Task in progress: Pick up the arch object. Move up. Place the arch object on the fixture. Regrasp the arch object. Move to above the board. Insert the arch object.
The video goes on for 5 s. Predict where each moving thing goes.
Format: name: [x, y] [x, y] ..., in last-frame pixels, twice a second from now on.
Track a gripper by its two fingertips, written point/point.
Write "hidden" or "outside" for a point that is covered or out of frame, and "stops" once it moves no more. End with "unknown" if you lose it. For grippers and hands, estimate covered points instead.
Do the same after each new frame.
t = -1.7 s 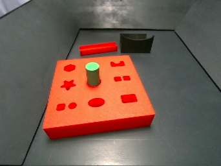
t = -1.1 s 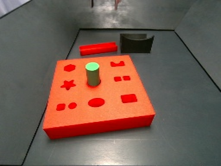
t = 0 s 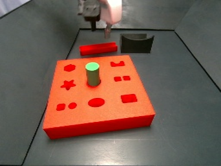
red arch-profile bar: [98, 49] [98, 49] [98, 49] [98, 49] [98, 50] [98, 48] [98, 40] [99, 28] [103, 18] [106, 8] [112, 0]
gripper: [108, 38]/[95, 32] [105, 53]/[96, 44] [104, 56]/[95, 48] [101, 53]/[97, 50] [101, 53]/[97, 49] [102, 53]/[98, 49] [102, 43]/[98, 39] [102, 33]/[98, 29] [101, 17]/[97, 14] [105, 5]/[99, 3] [119, 2]/[110, 1]

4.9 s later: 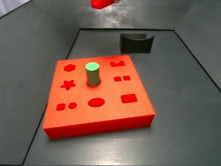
red arch-profile bar: [109, 0] [121, 0] [134, 0] [143, 0] [140, 1] [139, 6] [138, 26] [138, 36] [138, 36] stops
gripper: [116, 3]/[107, 2] [130, 1]/[119, 1] [140, 2]/[130, 3] [147, 4]/[136, 6] [146, 4]/[135, 5] [145, 11]/[134, 11] [143, 30]/[134, 30] [143, 38]/[134, 38] [149, 39]/[128, 38] [153, 23]/[131, 23] [157, 10]/[133, 9]

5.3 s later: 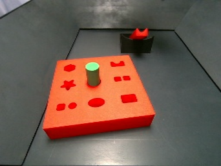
red arch-profile bar: [137, 37] [137, 37] [137, 37] [137, 37] [137, 37] [137, 37] [137, 37] [137, 37] [137, 37] [137, 37] [138, 25]
gripper: [163, 0]/outside outside outside outside outside outside outside [157, 3]/[132, 2] [153, 22]/[130, 22] [146, 35]/[133, 35] [144, 26]/[134, 25]

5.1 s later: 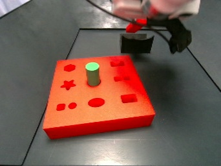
red arch-profile bar: [138, 23] [137, 5] [129, 0] hidden hidden [112, 1] [111, 3] [117, 10] [125, 21] [122, 32] [120, 39]
gripper: [144, 23]/[134, 23] [144, 5]/[133, 4] outside outside outside outside outside outside [138, 9]/[122, 8] [134, 24]/[119, 24] [128, 27]/[114, 27]

